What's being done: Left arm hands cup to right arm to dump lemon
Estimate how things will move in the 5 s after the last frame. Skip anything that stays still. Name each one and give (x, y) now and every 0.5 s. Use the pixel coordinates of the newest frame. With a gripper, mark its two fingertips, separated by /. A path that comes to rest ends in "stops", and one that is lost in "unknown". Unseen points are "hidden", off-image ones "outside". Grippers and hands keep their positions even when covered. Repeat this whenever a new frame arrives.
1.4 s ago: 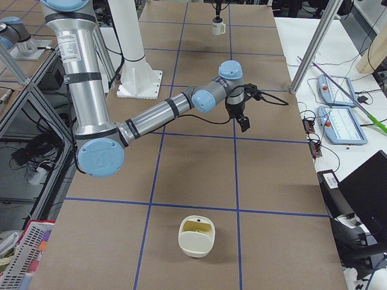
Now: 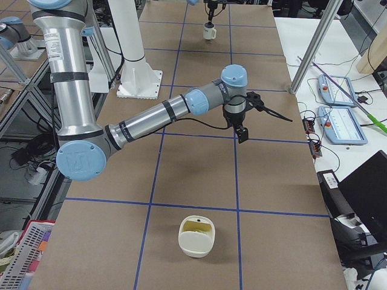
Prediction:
robot's left gripper: (209, 27)/(209, 27) (209, 27)/(208, 28) (209, 26)/(208, 28) (210, 20)/(207, 24) (212, 14)/(210, 19) (214, 11)/(211, 16) (213, 4)/(211, 9) (212, 2)/(210, 6) stops
robot's right gripper: (230, 128)/(241, 142) (231, 126)/(241, 141) (230, 124)/(241, 139) (228, 119)/(237, 133) (227, 117)/(237, 132) (224, 124)/(233, 139) (209, 148)/(218, 165) (202, 159)/(209, 177) stops

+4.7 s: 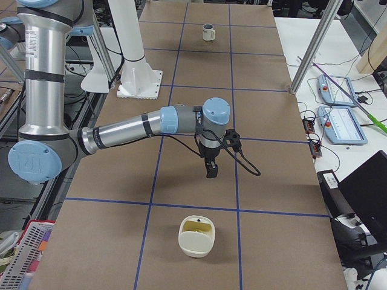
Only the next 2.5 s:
robot's right gripper: (203, 158)/(209, 177) (203, 157)/(210, 175) (203, 158)/(209, 177) (201, 165)/(206, 184) (199, 168)/(203, 187) (199, 168)/(203, 188)

